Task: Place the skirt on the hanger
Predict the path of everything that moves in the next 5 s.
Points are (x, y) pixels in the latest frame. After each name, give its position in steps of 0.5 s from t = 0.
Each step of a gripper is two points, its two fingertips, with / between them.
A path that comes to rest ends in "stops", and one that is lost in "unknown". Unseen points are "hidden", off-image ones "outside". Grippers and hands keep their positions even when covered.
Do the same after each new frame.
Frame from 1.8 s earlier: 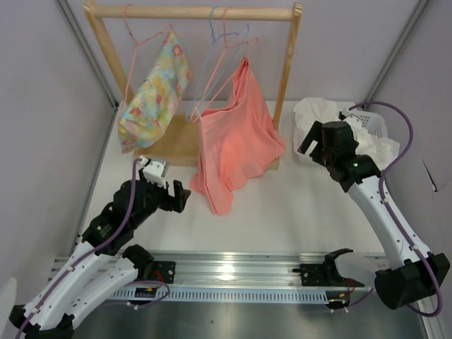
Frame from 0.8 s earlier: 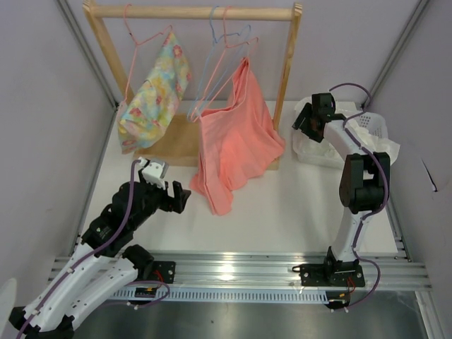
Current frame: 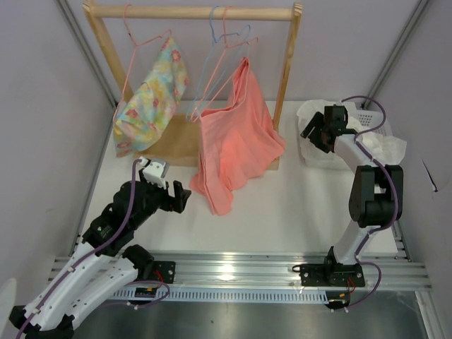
white ruffled skirt: (347, 136) (347, 136) (346, 136) (346, 132) (314, 154) (295, 164) (290, 155) (273, 180) (264, 198) (266, 199) (267, 199)
robot's left gripper: (169, 183)/(190, 191) (169, 183)/(190, 191) (168, 183)/(190, 191) (168, 183)/(189, 190) (167, 183)/(188, 190) (173, 182)/(194, 189) (180, 180)/(199, 185) (192, 185)/(209, 190) (219, 205)/(234, 210) (240, 201)/(248, 203) (244, 212)/(252, 215)
robot's right gripper: (303, 135)/(317, 145) (305, 138)/(318, 147) (310, 150)/(311, 150) (328, 98)/(328, 98) (352, 79)/(352, 79) (272, 168)/(272, 168) (276, 100)/(276, 100) (246, 211)/(263, 209) (284, 177)/(294, 180) (292, 179)/(300, 181) (289, 175)/(297, 176)

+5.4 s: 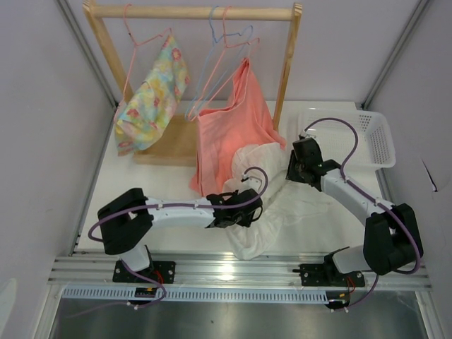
white ruffled skirt: (268, 199) (268, 198) (268, 198) (268, 198) (268, 198) (268, 198) (268, 198) (268, 198) (268, 199) (267, 199) (261, 181)
robot's left gripper: (242, 214)/(250, 217) (246, 210)/(246, 210) (252, 207)/(258, 210) (247, 208)/(254, 211) (247, 208)/(252, 211) (248, 210)/(253, 212) (244, 210)/(252, 214) (247, 210)/(254, 214) (246, 212)/(254, 215) (244, 216)/(250, 219) (233, 193)/(233, 193)
robot's right gripper: (289, 175)/(296, 176) (292, 168)/(292, 168) (293, 168)/(293, 168) (292, 168)/(292, 168) (291, 168)/(291, 168) (291, 169)/(291, 169) (291, 170)/(291, 170) (291, 172)/(291, 172) (292, 173)/(292, 173) (292, 175)/(292, 175) (293, 166)/(293, 166)

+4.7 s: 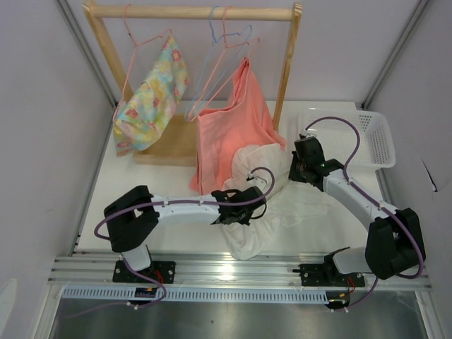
white ruffled skirt: (267, 199) (254, 163) (253, 149) (251, 199) (252, 201) stops
blue wire hanger: (218, 65) (218, 65) (218, 65) (218, 65) (219, 65) (218, 65) (219, 65) (218, 65) (217, 66) (217, 59) (211, 47)
robot's left gripper: (244, 214)/(244, 214) (218, 133)/(218, 133) (207, 112)/(207, 112) (210, 198)/(210, 198) (217, 199)/(217, 199) (218, 179)/(227, 186) (174, 71)/(191, 75) (199, 45)/(213, 47) (202, 29)/(214, 32) (213, 35)/(219, 36) (206, 28)/(206, 28)
robot's right gripper: (292, 175)/(292, 175) (290, 137)/(290, 137) (294, 108)/(294, 108) (290, 208)/(290, 208) (286, 209)/(296, 212) (280, 195)/(293, 198) (275, 189)/(291, 192) (274, 180)/(290, 183) (277, 180)/(293, 182) stops

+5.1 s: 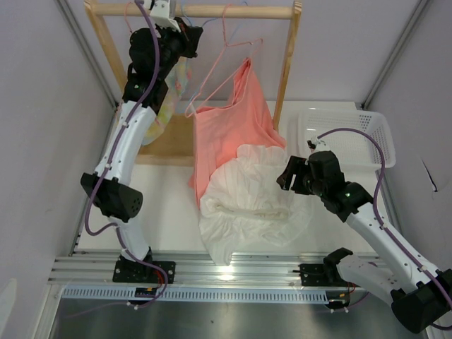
blue wire hanger: (209, 46) (173, 59) (138, 98) (173, 125) (202, 192) (212, 212) (219, 215) (223, 212) (224, 209) stops
robot's left gripper: (200, 28)/(200, 28) (174, 38)/(174, 38) (130, 73)/(130, 73) (170, 107)/(170, 107) (211, 176)/(211, 176) (224, 199)/(224, 199) (232, 202)/(232, 202) (237, 198)/(237, 198) (239, 193)/(239, 193) (239, 199)/(239, 199) (239, 195)/(239, 195)
robot's right gripper: (278, 179)/(294, 182) (277, 180)/(292, 182) (275, 181)/(291, 183) (278, 182)/(293, 185) (280, 191)/(291, 193) (285, 205)/(298, 207) (286, 210)/(296, 213) (284, 215)/(292, 216) (284, 215)/(290, 216) (285, 214)/(285, 214) (281, 205)/(281, 205)

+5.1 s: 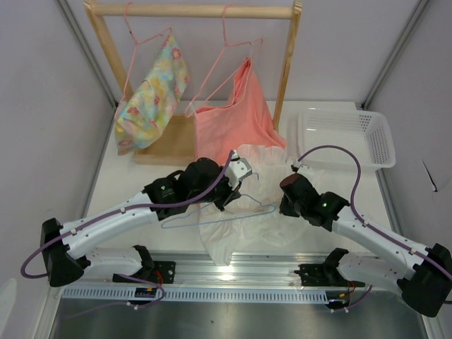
white ruffled skirt: (252, 203) (252, 203) (252, 203) (252, 203) (254, 203) (255, 204) (259, 209) (262, 214) (264, 215) stops
blue wire hanger: (225, 208) (223, 203) (224, 204) (225, 205) (236, 201) (254, 203) (263, 206) (265, 210) stops
robot's left gripper: (240, 194)/(240, 194) (237, 190)/(237, 190) (240, 194)/(240, 194) (237, 195)/(237, 195) (253, 193)/(253, 193) (263, 186)/(263, 186) (272, 194)/(272, 194) (274, 201)/(274, 201) stops
robot's right gripper: (281, 206)/(281, 206) (282, 207)/(282, 207) (282, 207)/(282, 207) (280, 205)/(280, 205) (276, 194)/(276, 194) (274, 196)/(274, 196) (278, 199)/(278, 199) (274, 199)/(289, 198) (279, 201)/(293, 201) (280, 204)/(293, 204) (280, 201)/(291, 200)

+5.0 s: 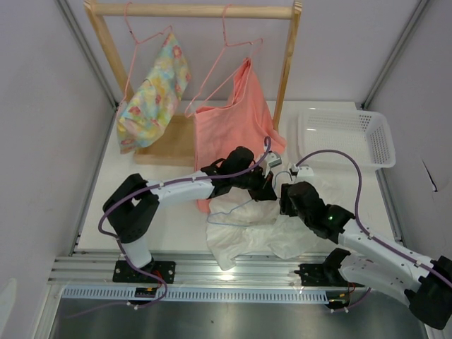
blue wire hanger: (268, 210) (268, 212) (268, 211) (268, 210) (268, 208) (268, 201) (267, 192) (268, 189) (268, 188) (264, 188) (262, 189)
robot's left gripper: (276, 199)/(276, 199) (276, 201)/(276, 201) (277, 200)/(277, 200) (276, 198)/(276, 198) (276, 198)/(276, 198) (271, 187)/(276, 194) (236, 163)/(242, 167) (222, 210)/(229, 212) (229, 210)/(233, 211) (231, 209)/(237, 210) (226, 200)/(226, 200)
robot's right gripper: (280, 201)/(291, 200) (279, 193)/(294, 192) (281, 194)/(293, 194) (282, 205)/(295, 205) (284, 201)/(290, 200) (290, 198)/(294, 198) (293, 197)/(295, 197) (292, 197)/(293, 197) (291, 197)/(292, 197) (288, 197)/(289, 197) (283, 199)/(283, 199)

